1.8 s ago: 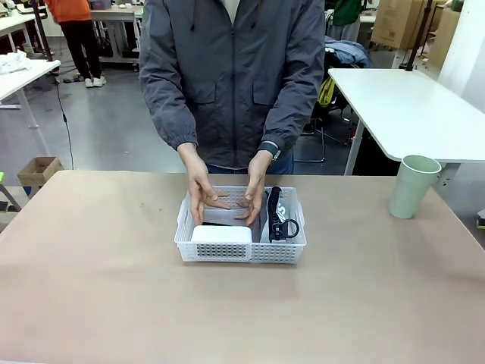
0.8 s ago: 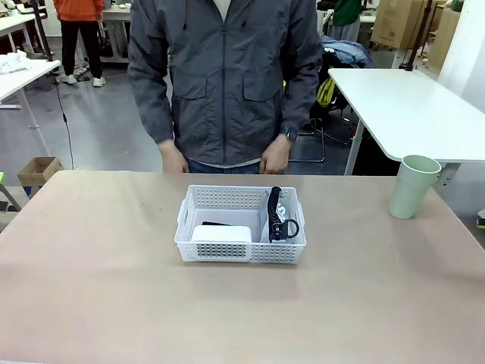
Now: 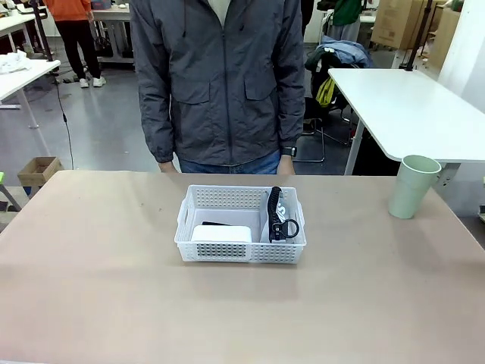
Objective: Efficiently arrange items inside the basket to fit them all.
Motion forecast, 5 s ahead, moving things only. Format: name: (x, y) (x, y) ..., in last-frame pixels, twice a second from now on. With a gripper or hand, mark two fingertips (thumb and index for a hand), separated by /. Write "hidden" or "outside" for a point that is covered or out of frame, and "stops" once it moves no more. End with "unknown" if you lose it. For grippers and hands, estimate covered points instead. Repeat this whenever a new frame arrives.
human hand on the left: (177, 177)/(171, 190) (181, 181)/(177, 193) (184, 177)/(180, 190) (194, 176)/(190, 189) (203, 175)/(198, 188) (204, 175)/(200, 188) stops
human hand on the right: (277, 179)/(283, 191) (281, 181)/(287, 193) (277, 179)/(284, 192) (286, 179)/(292, 192) (293, 180)/(298, 193) stops
robot's right gripper: (479, 210)/(483, 182) (464, 209)/(458, 195) (463, 212)/(455, 199) (459, 215)/(452, 220) (449, 217)/(439, 233) (438, 221)/(427, 236) (424, 208)/(412, 221) (411, 200)/(399, 211) (403, 193)/(392, 203) (403, 183)/(393, 193) (404, 178)/(394, 188)

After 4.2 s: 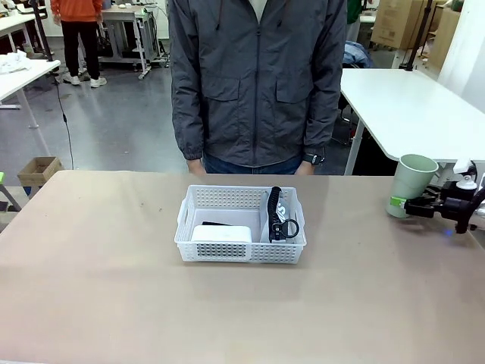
pale green plastic cup: (410, 185) (409, 185) (409, 184) (413, 189) (422, 197) (428, 203) (414, 192) (346, 155) (264, 156) (230, 167) (229, 183)
robot's right gripper: (402, 189)/(391, 199) (404, 180)/(393, 190) (398, 181)/(392, 186) (399, 180)/(393, 185) (404, 176)/(401, 186) (410, 201)/(416, 212) (410, 199)/(415, 209) (333, 149)/(335, 165) (248, 144)/(249, 162) (231, 174)/(228, 196) (229, 177)/(226, 198)

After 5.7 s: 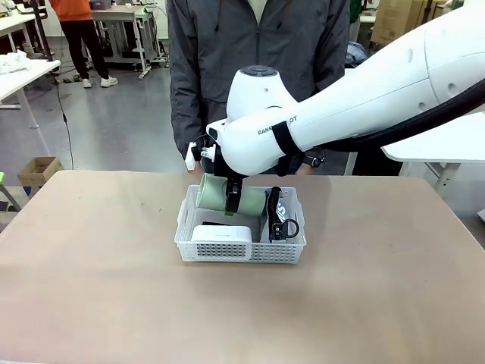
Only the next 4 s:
pale green plastic cup: (230, 196) (230, 199) (228, 203) (226, 208) (226, 212) stops
robot's right gripper: (231, 193)/(228, 214) (230, 194)/(228, 217) (230, 193)/(228, 217) (235, 181)/(232, 205) (291, 176)/(279, 193) (392, 203)/(384, 191) (440, 204)/(438, 176) (430, 202)/(427, 175) (433, 202)/(431, 176)

